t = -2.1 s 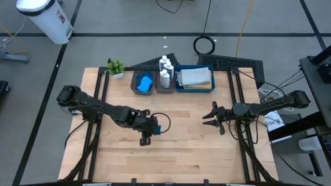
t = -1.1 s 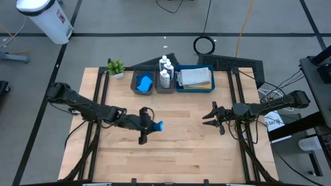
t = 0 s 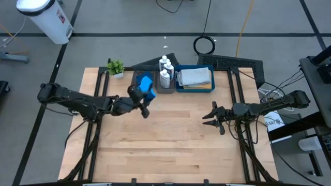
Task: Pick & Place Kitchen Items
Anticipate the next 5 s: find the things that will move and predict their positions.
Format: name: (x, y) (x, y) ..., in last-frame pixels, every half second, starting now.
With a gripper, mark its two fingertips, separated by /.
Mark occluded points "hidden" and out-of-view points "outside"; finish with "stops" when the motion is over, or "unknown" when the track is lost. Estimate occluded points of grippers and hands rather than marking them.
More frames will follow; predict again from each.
blue sponge: (150, 95) (147, 82) (144, 73) (142, 69) (140, 67) (143, 70) (145, 74) stops
robot's left gripper: (151, 94)/(153, 98) (148, 82)/(151, 86) (144, 74)/(148, 77) (141, 69)/(145, 71) (138, 66)/(142, 68) (142, 71)/(146, 73) (141, 73)/(148, 76) (140, 74)/(150, 79) (136, 69)/(144, 75) (116, 74)/(122, 82) (126, 92)/(129, 100)

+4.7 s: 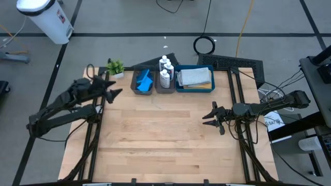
robot's left gripper: (117, 81)/(123, 88) (128, 94)/(130, 105) stops
robot's right gripper: (203, 123)/(202, 119) (203, 122)/(202, 119) (204, 120)/(204, 116) (208, 117)/(208, 113) stops

